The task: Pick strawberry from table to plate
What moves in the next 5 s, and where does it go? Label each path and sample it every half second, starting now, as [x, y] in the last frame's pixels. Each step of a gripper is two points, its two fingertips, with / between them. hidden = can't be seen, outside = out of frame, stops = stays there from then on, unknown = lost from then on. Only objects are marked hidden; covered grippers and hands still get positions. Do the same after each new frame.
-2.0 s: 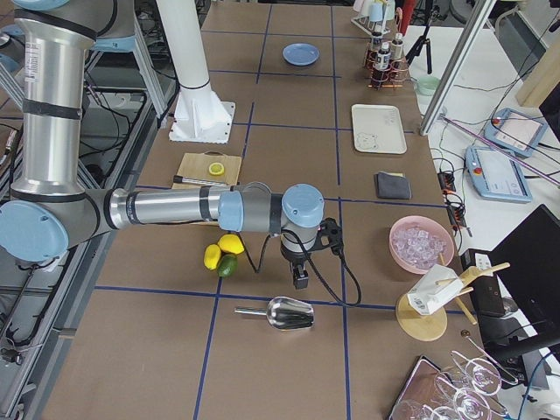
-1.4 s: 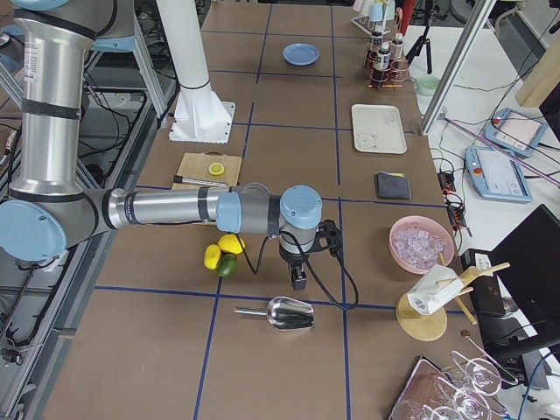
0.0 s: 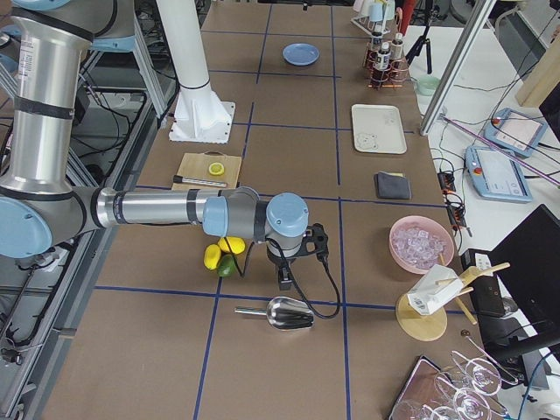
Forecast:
blue plate: [300, 54] [300, 54] [300, 54] [300, 55] [300, 56] [301, 71] [301, 88] [295, 114] [296, 120] stops
robot's left gripper: [309, 11]/[304, 15] [309, 31]/[303, 35] [309, 42]/[303, 47] [306, 50]/[302, 53] [305, 53]/[305, 53] [308, 53]/[307, 53] [301, 79]/[301, 79] [292, 106]/[293, 106] [293, 112]/[293, 112] [294, 114]/[294, 114] [296, 108]/[296, 110]
robot's right gripper: [278, 252]/[282, 282] [278, 252]/[282, 282] [277, 252]/[282, 282] [277, 252]/[282, 282] [278, 252]/[282, 282] [278, 251]/[282, 281] [279, 248]/[283, 278] [279, 245]/[284, 275] [280, 238]/[286, 268] [279, 231]/[286, 260] [284, 225]/[288, 252]

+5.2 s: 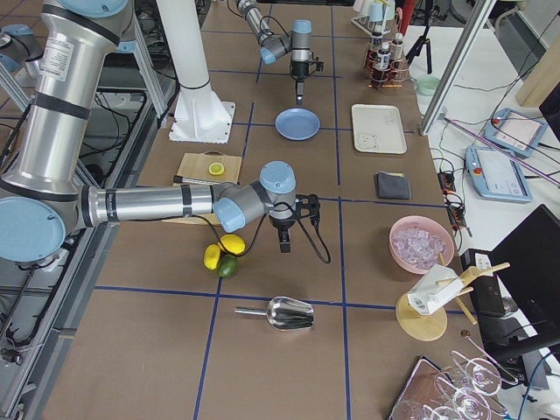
robot's left gripper: [298, 106]/[298, 107] [301, 103]/[301, 105] [301, 103]/[302, 105] [301, 103]/[302, 105] [301, 103]/[302, 104] [301, 102]/[302, 104] [301, 102]/[301, 103] [302, 91]/[303, 92] [306, 76]/[305, 77] [307, 64]/[305, 65] [307, 61]/[305, 63]
robot's right gripper: [284, 223]/[286, 248] [286, 224]/[286, 247] [291, 228]/[290, 249] [290, 230]/[289, 250] [288, 231]/[288, 249] [287, 236]/[287, 246] [289, 214]/[289, 222] [299, 162]/[297, 169] [299, 125]/[297, 131] [305, 115]/[302, 121] [302, 121]/[299, 126]

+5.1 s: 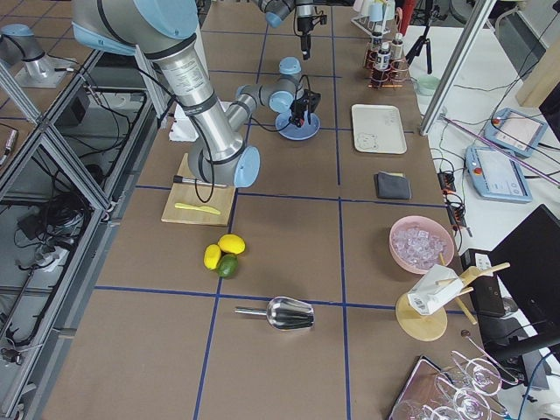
robot's left gripper: [307, 61]/[305, 63] [307, 61]/[305, 63] [307, 61]/[304, 63] [307, 61]/[304, 63] [307, 61]/[304, 63] [306, 56]/[302, 59] [312, 37]/[306, 40] [320, 11]/[313, 17] outside outside outside
robot's right gripper: [301, 122]/[299, 127] [300, 124]/[297, 129] [300, 125]/[297, 130] [302, 118]/[295, 131] [305, 111]/[297, 127] [301, 139]/[294, 157] [298, 184]/[296, 206] [289, 222]/[289, 249] [281, 241]/[283, 270] [278, 242]/[280, 272] [287, 236]/[288, 266]

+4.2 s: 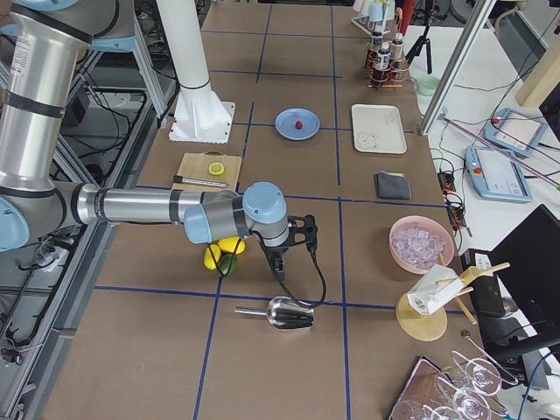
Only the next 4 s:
robot's right gripper: [280, 244]/[281, 274] [282, 239]/[282, 269] [291, 236]/[292, 266] [294, 236]/[296, 266] [293, 236]/[295, 265] stops

